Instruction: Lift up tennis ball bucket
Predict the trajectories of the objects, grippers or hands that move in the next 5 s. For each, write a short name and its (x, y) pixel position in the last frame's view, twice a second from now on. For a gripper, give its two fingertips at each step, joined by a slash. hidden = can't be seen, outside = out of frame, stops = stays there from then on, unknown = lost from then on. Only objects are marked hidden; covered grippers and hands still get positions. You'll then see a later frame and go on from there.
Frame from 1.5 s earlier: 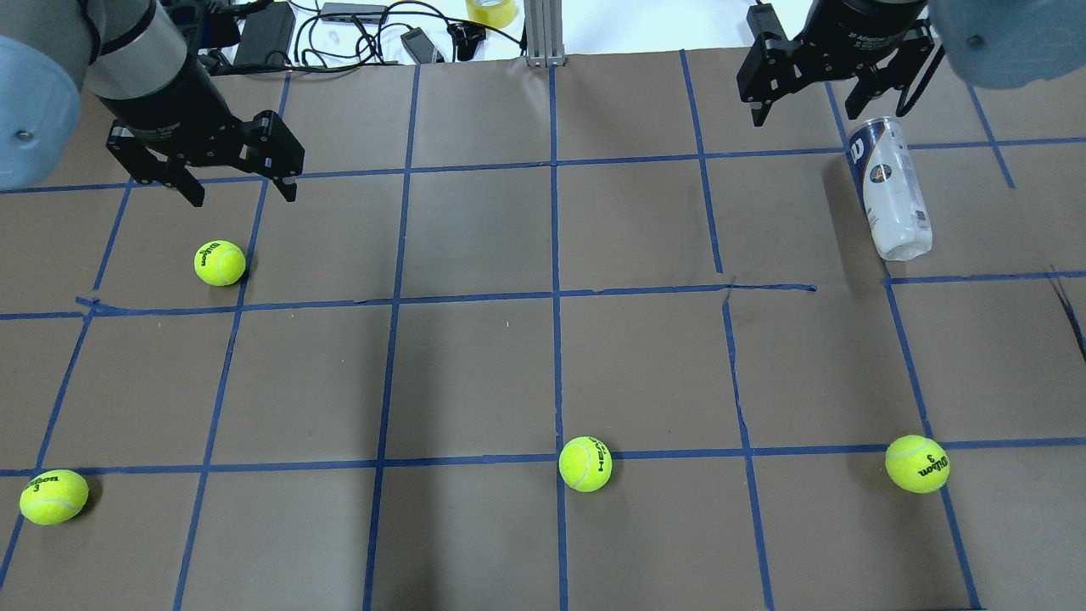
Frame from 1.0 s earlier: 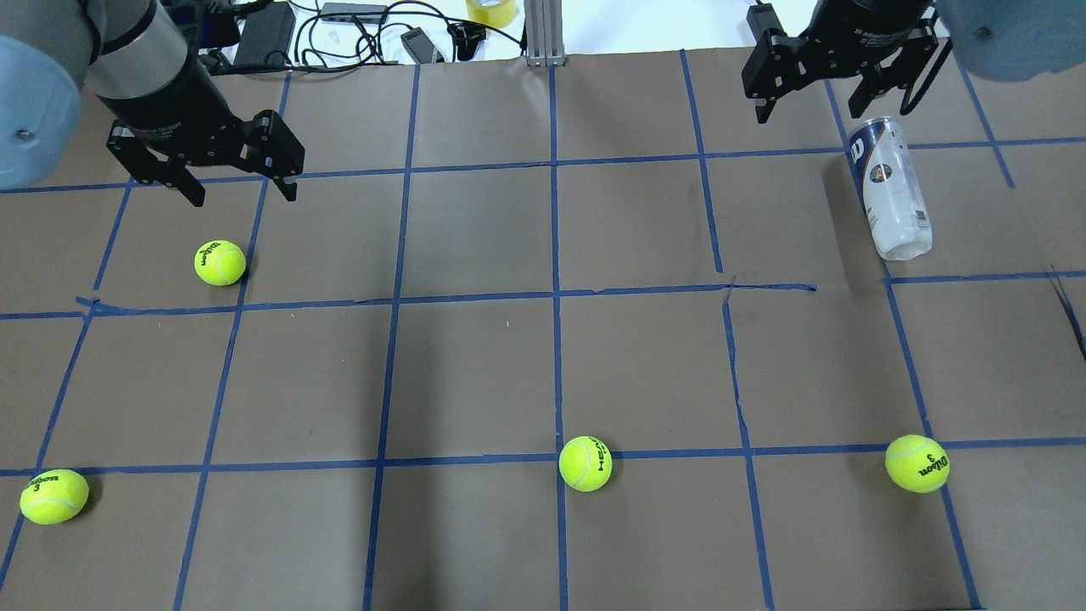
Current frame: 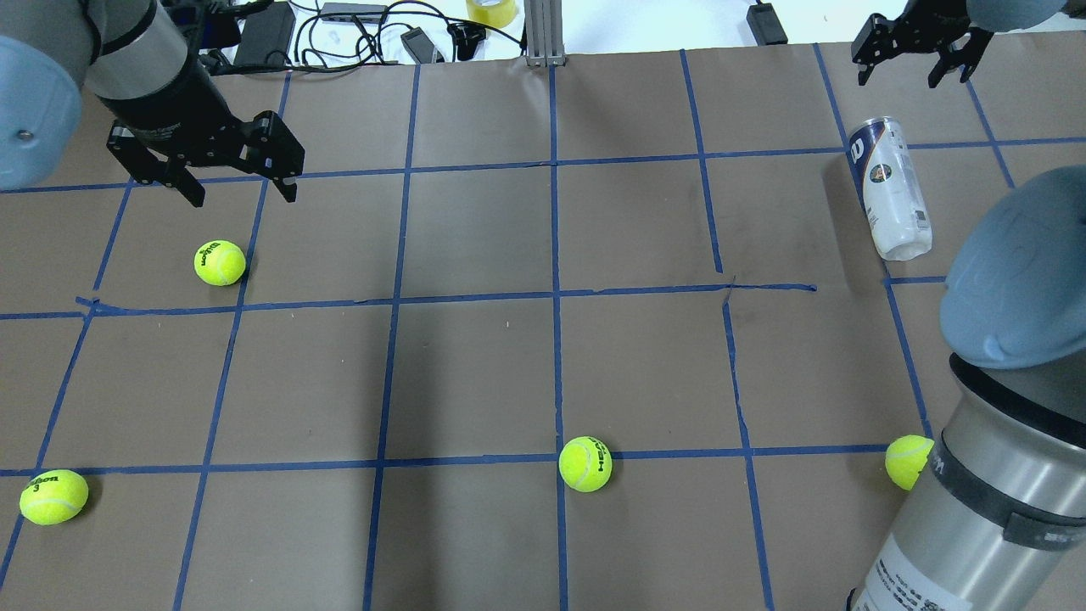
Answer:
white and blue tennis ball can: (889, 187) (889, 187) (889, 187) (889, 187) (890, 184) (877, 156) (791, 161) (625, 186) (531, 222) (514, 245) (511, 254)
robot's left gripper: (205, 200)/(290, 196) (205, 201)/(290, 196) (205, 200)/(290, 196) (204, 199)/(289, 195) (198, 198)/(283, 193) (193, 195)/(279, 190) (167, 191)/(254, 185) (68, 189)/(161, 184) (42, 188)/(136, 183) stops
robot's right gripper: (864, 81)/(929, 83) (856, 110)/(915, 111) (845, 133)/(901, 134) (842, 142)/(897, 141) (849, 141)/(896, 139) (813, 113)/(861, 102) (665, 142)/(697, 109) (524, 187)/(540, 141) (464, 246)/(470, 199) (446, 269)/(451, 221) (445, 280)/(445, 232)

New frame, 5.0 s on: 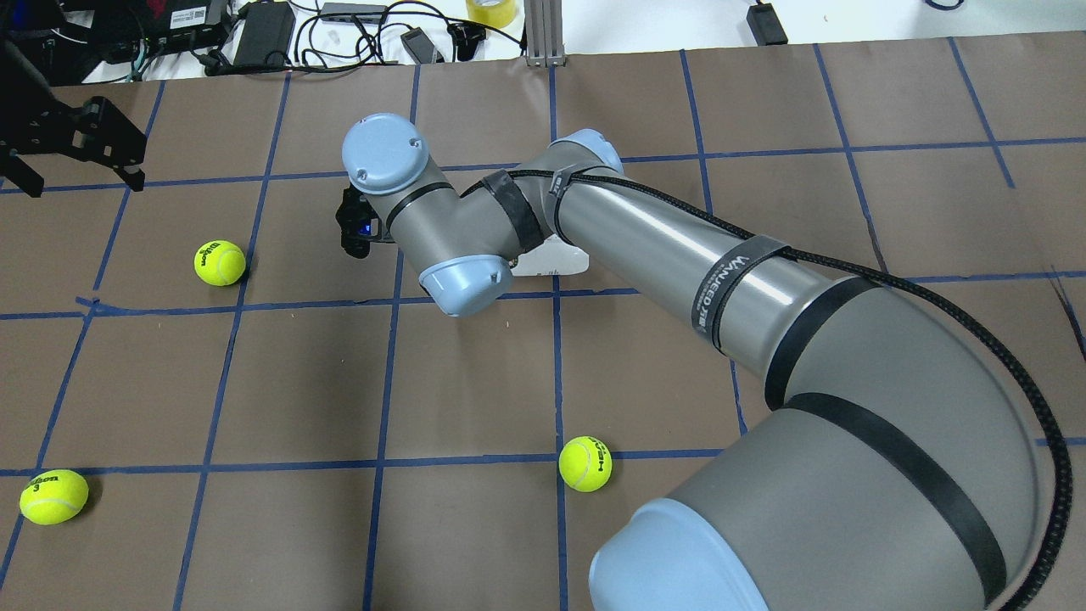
white and blue tennis ball can: (511, 255) (510, 257) (510, 259) (509, 261) (509, 261) (509, 261) (509, 261) (509, 261) (509, 260) (495, 226) (463, 148)
robot's left gripper: (43, 189)/(137, 184) (43, 189)/(137, 183) (88, 188)/(174, 179) (231, 195)/(290, 175) (318, 194)/(360, 166) (388, 226)/(428, 201) (418, 250)/(457, 226) (444, 258)/(481, 233) (456, 271)/(487, 246) (465, 219)/(473, 209) (444, 110)/(445, 107)
robot's right gripper: (445, 280)/(445, 232) (457, 233)/(461, 178) (585, 135)/(607, 75) (685, 98)/(732, 46) (739, 95)/(810, 64) (807, 94)/(894, 78) (773, 102)/(870, 95) (769, 112)/(865, 107) (770, 112)/(865, 107) stops

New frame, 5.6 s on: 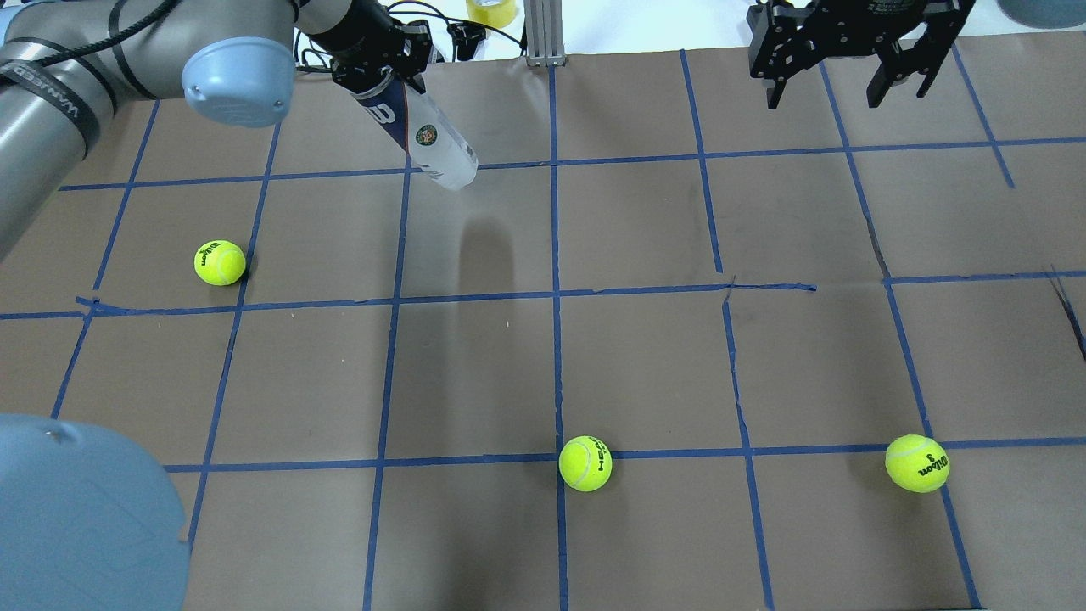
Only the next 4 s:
white and blue tennis ball can: (417, 129) (434, 167) (447, 177) (454, 180) stops
robot's left gripper: (417, 90)/(420, 89) (447, 138)/(450, 139) (462, 150)/(466, 150) (469, 150)/(472, 151) (467, 154)/(492, 156) (437, 139)/(502, 143) (367, 103)/(446, 104) (220, 124)/(304, 111) (203, 170)/(286, 157)

